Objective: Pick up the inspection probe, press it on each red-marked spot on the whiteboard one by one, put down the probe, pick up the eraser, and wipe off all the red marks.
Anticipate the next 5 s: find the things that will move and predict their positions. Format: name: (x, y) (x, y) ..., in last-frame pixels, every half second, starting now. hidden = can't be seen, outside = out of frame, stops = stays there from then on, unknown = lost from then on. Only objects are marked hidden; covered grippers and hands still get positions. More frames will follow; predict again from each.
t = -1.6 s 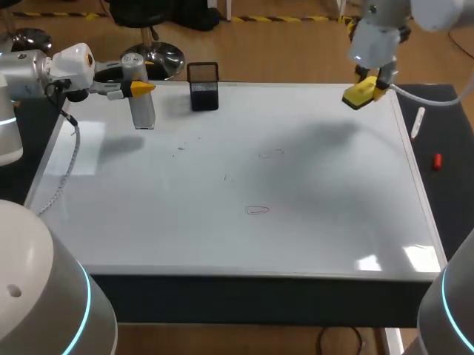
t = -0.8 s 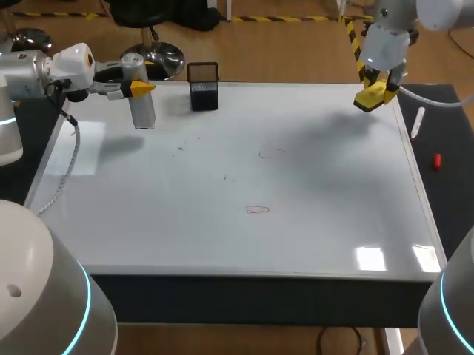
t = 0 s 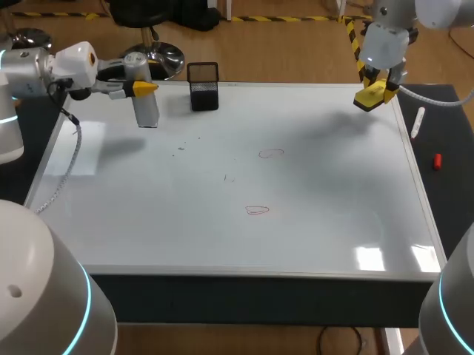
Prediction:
grey cylindrical inspection probe: (141, 90) (187, 100) (232, 110) (252, 116) (267, 122) (270, 123) (270, 123) (248, 112) (219, 99) (191, 87) (155, 83)
robot's left gripper: (151, 73) (192, 83) (244, 95) (277, 103) (283, 109) (285, 111) (284, 111) (282, 99) (259, 82) (202, 73) (156, 66)

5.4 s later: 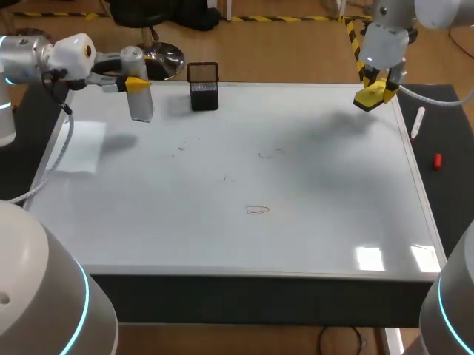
yellow whiteboard eraser: (374, 95) (369, 96) (336, 117) (301, 131) (265, 146) (261, 151) (263, 154) (280, 152) (295, 148) (306, 141) (317, 134)
robot's right gripper: (378, 94) (373, 95) (340, 115) (293, 136) (268, 142) (261, 147) (265, 152) (286, 151) (297, 151) (305, 139) (319, 131)

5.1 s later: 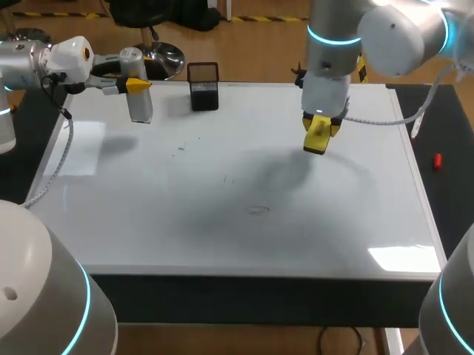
grey cylindrical inspection probe: (136, 86) (136, 86) (136, 86) (136, 86) (142, 87) (171, 115) (201, 144) (229, 168) (246, 177) (252, 179) (253, 178)
yellow whiteboard eraser: (319, 133) (344, 121) (351, 104) stops
robot's left gripper: (146, 71) (146, 71) (146, 71) (146, 71) (153, 75) (184, 100) (215, 134) (244, 159) (260, 166) (266, 169) (267, 169)
robot's right gripper: (322, 130) (347, 119) (355, 103) stops

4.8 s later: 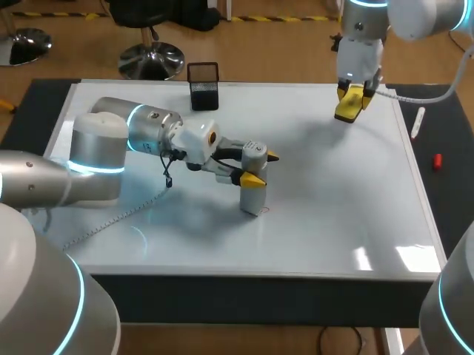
grey cylindrical inspection probe: (253, 178) (253, 177) (240, 157) (203, 130) (166, 111) (153, 105) stops
yellow whiteboard eraser: (351, 103) (351, 103) (351, 103) (351, 103) (351, 103) (350, 103) (339, 114) (327, 124) (309, 150) (289, 178) (268, 195)
robot's left gripper: (267, 169) (266, 168) (255, 149) (216, 118) (175, 99) (162, 94) stops
robot's right gripper: (355, 102) (355, 102) (355, 102) (355, 102) (355, 102) (355, 102) (354, 102) (332, 118) (312, 147) (294, 173) (267, 190)

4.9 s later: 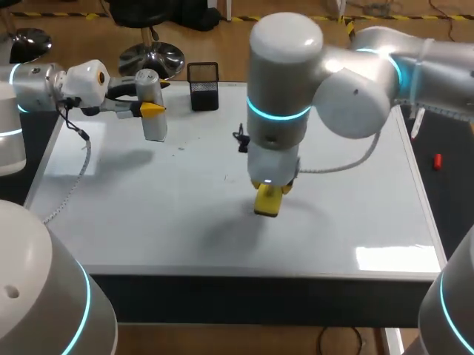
yellow whiteboard eraser: (270, 194) (259, 199) (249, 204) (245, 205) (247, 205) (256, 204) (267, 199) (278, 191) (289, 183) (295, 167) (297, 146)
robot's right gripper: (274, 188) (250, 200) (246, 202) (245, 201) (247, 202) (256, 202) (273, 201) (283, 201) (290, 181) (300, 167) (319, 141)

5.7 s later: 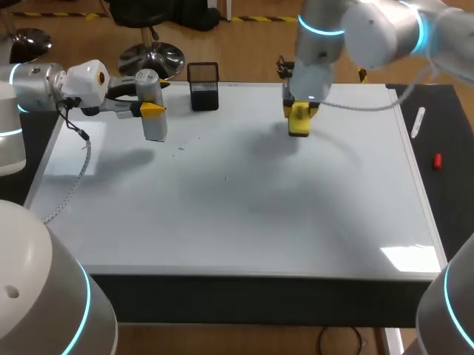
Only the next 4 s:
yellow whiteboard eraser: (300, 117) (279, 104) (266, 99) (262, 99) (260, 99) stops
robot's right gripper: (299, 114) (274, 100) (266, 97) (261, 97) (259, 99) (271, 92) (293, 76) (315, 63) (328, 53)

